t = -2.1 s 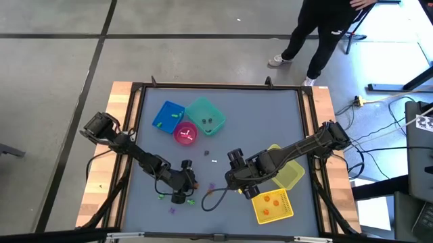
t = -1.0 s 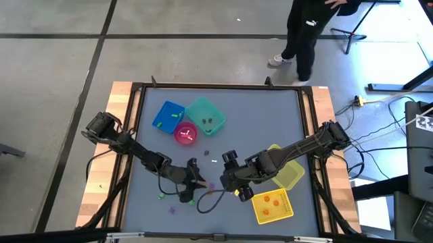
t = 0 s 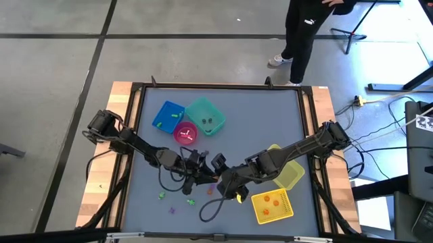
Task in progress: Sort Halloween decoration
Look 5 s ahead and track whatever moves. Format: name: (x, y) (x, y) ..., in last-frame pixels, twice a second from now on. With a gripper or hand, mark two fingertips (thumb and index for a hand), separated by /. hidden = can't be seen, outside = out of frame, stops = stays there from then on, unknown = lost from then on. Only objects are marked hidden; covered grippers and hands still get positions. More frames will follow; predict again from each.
robot's left gripper: (218, 177)/(217, 180) (218, 177)/(216, 180) (218, 177)/(216, 181) (218, 176)/(216, 181) (219, 175)/(216, 182) (219, 176)/(216, 183) (219, 176)/(216, 183) (219, 175)/(216, 182) (219, 175)/(217, 182) (220, 172)/(218, 180) (214, 153)/(213, 162)
robot's right gripper: (219, 185)/(212, 176) (216, 184)/(212, 178) (216, 182)/(213, 179) (215, 182)/(214, 179) (222, 180)/(220, 178) (237, 184)/(235, 181) (256, 196)/(255, 193) (271, 201)/(270, 198) (271, 202)/(268, 194) (271, 199)/(269, 191) (257, 177)/(254, 169)

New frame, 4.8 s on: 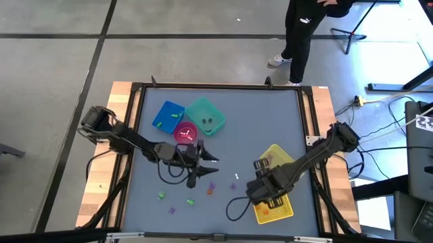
human hand: (322, 0)/(317, 2) (322, 0)/(317, 3) (328, 18)/(327, 23) (336, 32)/(336, 38) (345, 47)/(345, 53) (353, 61)/(354, 68) (402, 102)/(403, 107) outside outside outside outside
robot's left gripper: (220, 161)/(218, 170) (199, 141)/(199, 150) (189, 133)/(190, 142) stops
robot's right gripper: (264, 188)/(261, 179) (248, 168)/(244, 159) (224, 151)/(222, 143) (207, 150)/(206, 142) (206, 155)/(205, 147) (206, 157)/(206, 149) (206, 156)/(206, 152) (206, 155)/(205, 151) (206, 152)/(205, 148) (209, 128)/(209, 123) (210, 120)/(210, 116)

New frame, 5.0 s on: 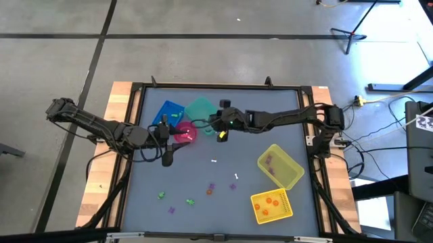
robot's left gripper: (189, 133)/(190, 142) (189, 133)/(190, 142) (189, 133)/(190, 142) (189, 136)/(190, 144) (180, 173)/(180, 180) (158, 200)/(161, 205) (160, 195)/(164, 199) (159, 192)/(164, 197) (158, 192)/(163, 197) (159, 194)/(163, 199) (161, 196)/(165, 200)

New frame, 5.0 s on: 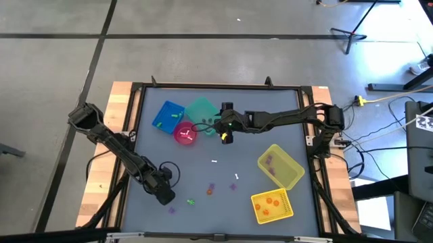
green toy spider: hidden hidden hidden hidden (163, 198) (163, 198) (163, 197) (164, 195) (166, 196) (169, 190) (175, 170)
robot's left gripper: (161, 196)/(165, 200) (161, 195)/(166, 200) (163, 195)/(166, 201) (165, 194)/(166, 201) (165, 195)/(165, 202) (164, 195)/(164, 203) (164, 196)/(164, 201) (165, 196)/(165, 198) (165, 197)/(165, 198) (169, 199)/(169, 200) (188, 184)/(189, 185)

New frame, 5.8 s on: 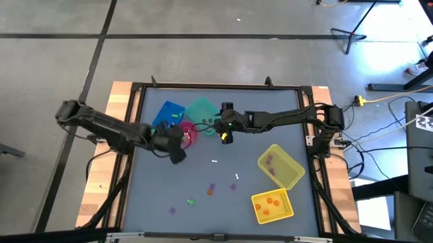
green toy spider: (184, 138) hidden hidden hidden hidden (168, 113) stops
robot's left gripper: (183, 140)/(183, 141) (167, 121)/(168, 121) (166, 116)/(168, 118) (166, 115)/(170, 119) (172, 117)/(176, 122) (190, 141)/(192, 146) (196, 174)/(196, 180) (194, 201)/(192, 208) (193, 199)/(191, 206) stops

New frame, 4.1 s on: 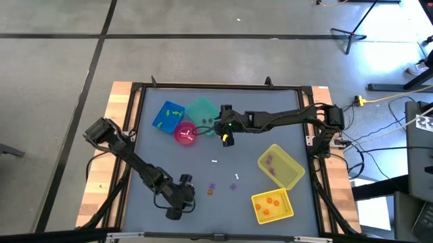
green toy spider: (191, 202) hidden hidden hidden (200, 175) (186, 142) hidden hidden (179, 113) stops
robot's left gripper: (194, 199)/(191, 206) (192, 200)/(191, 205) (192, 202)/(191, 204) (195, 203)/(194, 205) (204, 182)/(204, 184) (185, 139)/(186, 141) (171, 122)/(172, 124) (168, 116)/(170, 118) stops
robot's right gripper: (216, 130)/(215, 119) (216, 130)/(215, 119) (216, 130)/(215, 119) (216, 130)/(215, 119) (216, 131)/(215, 119) (215, 131)/(215, 119) (215, 131)/(215, 119) (215, 131)/(215, 119) (215, 131)/(215, 119) (213, 133)/(214, 121) (212, 155)/(212, 142)

